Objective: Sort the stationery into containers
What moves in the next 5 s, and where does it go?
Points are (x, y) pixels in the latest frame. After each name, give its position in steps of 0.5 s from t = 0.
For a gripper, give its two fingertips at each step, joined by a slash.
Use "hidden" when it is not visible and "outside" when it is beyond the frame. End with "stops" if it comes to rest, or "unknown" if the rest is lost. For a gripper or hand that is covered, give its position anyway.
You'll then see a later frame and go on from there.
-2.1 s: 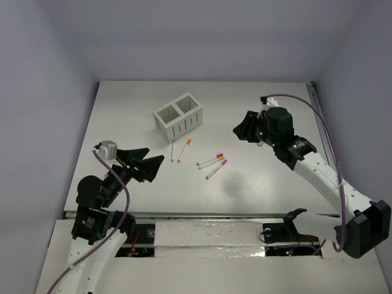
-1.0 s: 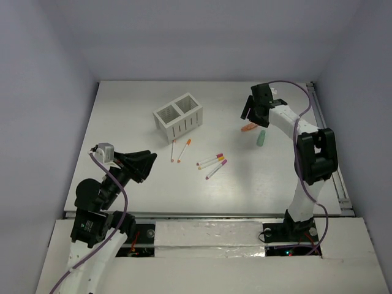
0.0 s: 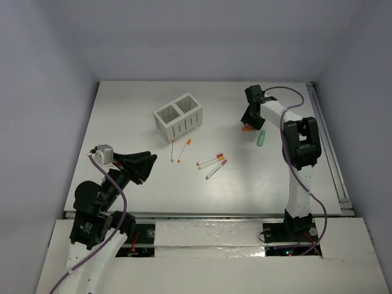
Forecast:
translucent orange cap: (249, 127) (218, 111) (178, 90) hidden hidden hidden hidden hidden hidden hidden hidden
translucent green cap: (261, 138) (261, 138) (261, 138) hidden hidden hidden (261, 138) (261, 138) hidden (189, 99) hidden
robot's right gripper: (247, 125)/(255, 129) (247, 123)/(250, 125) (177, 87)/(181, 88) (162, 99)/(166, 99) (167, 111)/(173, 110) (173, 101)/(177, 101) (249, 114)/(253, 115) (255, 139)/(267, 143) (259, 138)/(263, 139) (188, 102)/(192, 102) (170, 113)/(173, 113)

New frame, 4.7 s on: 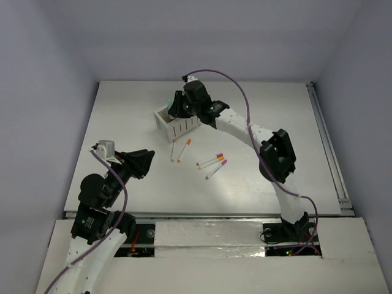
orange-capped white marker: (184, 151) (184, 151) (184, 151) hidden hidden hidden (187, 151) (192, 127) (193, 88) hidden hidden
robot's left gripper: (147, 149)/(153, 150) (146, 149)/(153, 150) (152, 148)/(156, 148) (183, 149)/(186, 149) (183, 140)/(192, 141) (184, 143)/(192, 144) (189, 143)/(191, 144) (190, 123)/(193, 123) (188, 71)/(191, 71) (180, 78)/(183, 78) (181, 86)/(184, 85)
robot's right gripper: (170, 111)/(174, 111) (168, 111)/(174, 111) (178, 112)/(178, 112) (232, 131)/(232, 131) (239, 146)/(239, 146) (239, 148)/(239, 148) (242, 147)/(242, 147) (241, 149)/(241, 149) (237, 151)/(237, 151) (233, 153)/(233, 153) (231, 153)/(231, 153)

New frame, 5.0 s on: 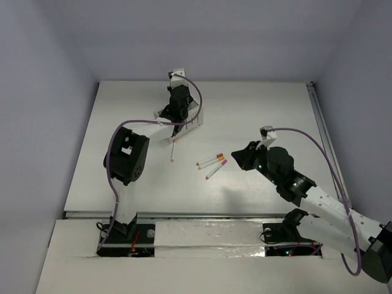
peach-capped white marker: (173, 151) (173, 151) (173, 151) hidden hidden (186, 153) (191, 134) (190, 101) hidden hidden hidden
robot's left gripper: (181, 86)/(184, 85) (177, 89)/(187, 88) (170, 127)/(172, 127) (168, 150)/(177, 148) (172, 144)/(176, 143) (178, 152)/(181, 151) (190, 125)/(193, 124) (186, 82)/(189, 81) (183, 90)/(186, 90) (183, 86)/(186, 85) (182, 89)/(187, 89)
robot's right gripper: (231, 153)/(231, 153) (231, 152)/(231, 152) (234, 152)/(234, 152) (233, 153)/(233, 153) (232, 154)/(232, 154) (237, 152)/(238, 152) (241, 151)/(241, 151) (239, 149)/(239, 149) (235, 151)/(236, 150) (230, 151)/(231, 151) (230, 152)/(231, 152)

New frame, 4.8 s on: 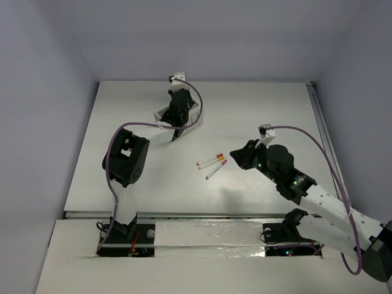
purple-capped white marker: (216, 170) (216, 170) (216, 170) (216, 170) (218, 170) (223, 172) (228, 166) (206, 123) (189, 92) (188, 98) (189, 106)
robot's left gripper: (183, 88)/(186, 88) (180, 90)/(190, 89) (190, 103)/(192, 103) (194, 148)/(195, 148) (184, 154)/(186, 154) (187, 152)/(189, 153) (166, 146)/(173, 146) (153, 147)/(162, 145) stops
robot's right gripper: (230, 152)/(230, 152) (230, 152)/(231, 152) (223, 170)/(227, 170) (216, 167)/(226, 169) (222, 163)/(226, 165) (225, 164)/(226, 164) (229, 157)/(229, 157) (195, 102)/(195, 102) (192, 76)/(192, 76) (185, 83)/(189, 83) (195, 94)/(195, 94)

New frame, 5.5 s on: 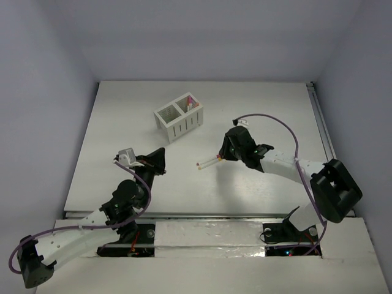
yellow-capped white marker: (211, 163) (211, 163) (211, 163) (210, 162) (214, 163) (220, 163) (212, 138) (198, 101) (185, 95) (187, 107) (187, 107)
robot's right gripper: (219, 152)/(223, 153) (215, 161)/(224, 163) (217, 160)/(223, 162) (212, 158)/(220, 160) (216, 156)/(218, 156) (218, 154)/(222, 154) (225, 151)/(225, 151) (192, 84)/(193, 84) (184, 80)/(185, 80) (183, 86)/(189, 86) (205, 133)/(215, 133)

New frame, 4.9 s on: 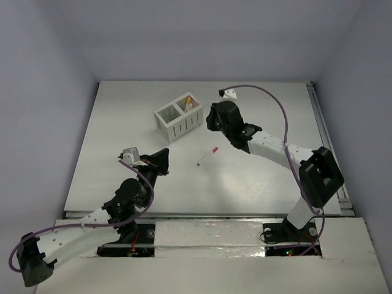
pink-capped white marker: (208, 156) (208, 156) (207, 156) (211, 156) (211, 146) (185, 94) (184, 99) (182, 108) stops
robot's left gripper: (165, 148)/(167, 148) (167, 148)/(169, 148) (168, 149)/(169, 148) (167, 148)/(169, 148) (166, 148)/(168, 148) (165, 148)/(167, 147) (164, 148)/(167, 147) (164, 148)/(167, 147) (165, 149)/(175, 148) (163, 141)/(180, 139) (145, 143)/(162, 141)
robot's right gripper: (206, 119)/(208, 119) (207, 151)/(218, 151) (207, 151)/(212, 151) (210, 151)/(211, 151) (209, 140)/(210, 140) (182, 80)/(183, 80) (183, 82)/(184, 82) (180, 88)/(190, 87) (211, 88)/(211, 88) (263, 124)/(278, 127) (276, 138)/(290, 143)

